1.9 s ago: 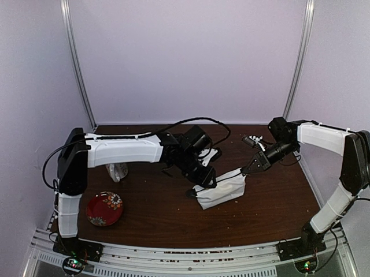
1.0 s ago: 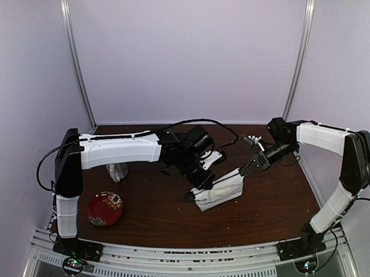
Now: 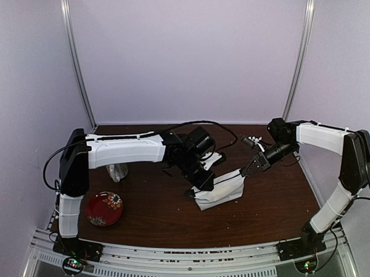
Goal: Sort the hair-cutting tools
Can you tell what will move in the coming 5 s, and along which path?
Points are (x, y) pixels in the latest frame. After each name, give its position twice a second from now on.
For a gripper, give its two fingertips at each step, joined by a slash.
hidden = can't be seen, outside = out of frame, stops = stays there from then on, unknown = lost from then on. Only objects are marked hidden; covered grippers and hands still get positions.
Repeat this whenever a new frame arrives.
white zippered pouch: (219, 189) (219, 189) (220, 189) (220, 190) (220, 190) (220, 190) (218, 193) (217, 196) stops
robot's left gripper: (210, 188)/(212, 190) (206, 191)/(212, 194) (199, 184)/(217, 187) (184, 136)/(199, 138) (183, 172)/(193, 173) (181, 169)/(191, 169) (191, 173)/(199, 171) (203, 184)/(206, 184) (209, 186)/(212, 184) (213, 180)/(214, 180) (209, 185)/(213, 182)
robot's right gripper: (244, 173)/(244, 172) (244, 173)/(244, 173) (244, 173)/(244, 173) (249, 159)/(251, 153) (223, 179)/(223, 172) (217, 187)/(217, 183) (218, 184)/(218, 183) (215, 187)/(215, 186) stops

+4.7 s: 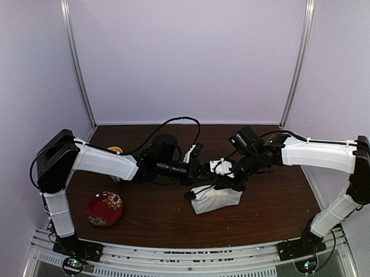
robot's left gripper: (214, 179)/(214, 179) (207, 187)/(212, 184) (210, 185)/(213, 184) (213, 183)/(213, 182) (202, 182)/(206, 182) (196, 179)/(200, 183) (207, 174)/(210, 177) (208, 179)/(212, 183) (210, 183)/(212, 184) (212, 182)/(212, 183) (209, 186)/(209, 186)
robot's right gripper: (215, 188)/(215, 187) (215, 189)/(215, 188) (215, 189)/(214, 188) (215, 188)/(215, 188) (215, 192)/(214, 186) (220, 186)/(219, 177) (232, 177)/(232, 170) (238, 172)/(240, 167) (238, 176)/(240, 172) (241, 179)/(243, 176) (240, 177)/(241, 177)

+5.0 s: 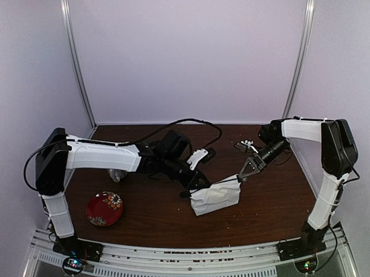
white zippered pouch: (214, 194) (208, 197) (205, 199) (205, 199) (205, 199) (209, 196) (210, 198) (212, 202) (213, 202) (212, 201) (210, 198)
robot's left gripper: (209, 186)/(209, 186) (197, 195)/(200, 199) (173, 174)/(185, 180) (166, 203)/(177, 203) (159, 189)/(169, 188) (179, 187)/(187, 188) (191, 181)/(198, 184) (194, 177)/(198, 187) (206, 183)/(210, 194) (212, 190)/(212, 193) (197, 186)/(197, 186)
robot's right gripper: (241, 177)/(241, 177) (245, 175)/(246, 175) (253, 138)/(262, 126) (222, 178)/(219, 167) (206, 197)/(202, 188) (212, 189)/(212, 189) (211, 190)/(211, 190) (214, 192)/(214, 192) (214, 191)/(214, 191) (214, 191)/(214, 191) (212, 185)/(211, 184)

